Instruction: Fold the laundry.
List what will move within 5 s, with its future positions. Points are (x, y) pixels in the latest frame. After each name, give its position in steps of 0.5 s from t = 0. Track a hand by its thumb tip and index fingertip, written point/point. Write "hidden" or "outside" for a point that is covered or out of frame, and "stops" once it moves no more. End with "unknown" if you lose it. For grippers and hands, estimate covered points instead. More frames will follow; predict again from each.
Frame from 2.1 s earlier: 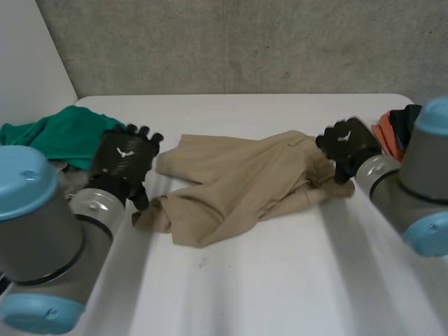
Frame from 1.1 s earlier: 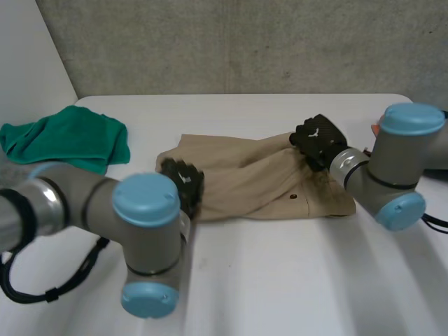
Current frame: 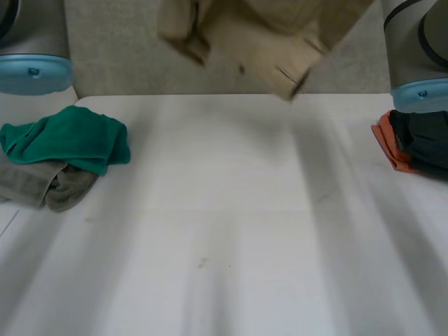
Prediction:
khaki shorts: (262, 24) (259, 74) (255, 125) (252, 164) (252, 160) (254, 161) (256, 164) (263, 128) (275, 67) (272, 93) (271, 140)
left robot hand: outside outside outside (156, 227)/(173, 184) (166, 197)/(180, 171) (168, 206)/(186, 174) (170, 207)/(187, 178) outside outside (181, 175)/(191, 129) (184, 178)/(188, 146)
right robot hand: outside outside outside (328, 226)/(306, 190) (321, 197)/(305, 174) (323, 198)/(308, 176) (326, 204)/(310, 183) (341, 144)/(325, 128) (358, 44)/(345, 37) (331, 74)/(315, 56) (298, 115)/(277, 84)

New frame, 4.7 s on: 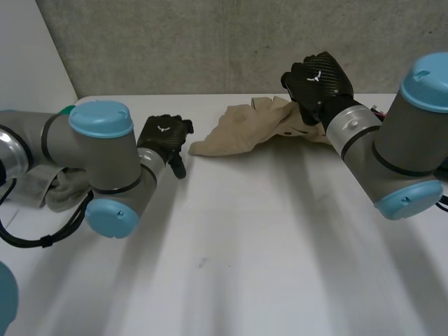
khaki shorts: (267, 127) (273, 148) (242, 165) (231, 144) (221, 123) (230, 177) (237, 237) (234, 235) (232, 234) (232, 228) (234, 224)
left robot hand: (181, 175)/(191, 129) (186, 179)/(186, 158) (126, 139)/(137, 112) (136, 134)/(145, 108) (145, 128)/(153, 104) (142, 221)/(170, 175) (143, 265)/(183, 201) (150, 222)/(175, 183) (153, 188)/(167, 163) (147, 245)/(169, 197) (153, 332)/(183, 284)
right robot hand: (308, 121)/(290, 93) (291, 111)/(268, 78) (346, 140)/(329, 119) (328, 133)/(313, 111) (310, 126)/(297, 103) (335, 199)/(312, 176) (357, 270)/(326, 245) (348, 272)/(318, 247) (341, 274)/(312, 247) (338, 251)/(315, 226) (348, 239)/(328, 214)

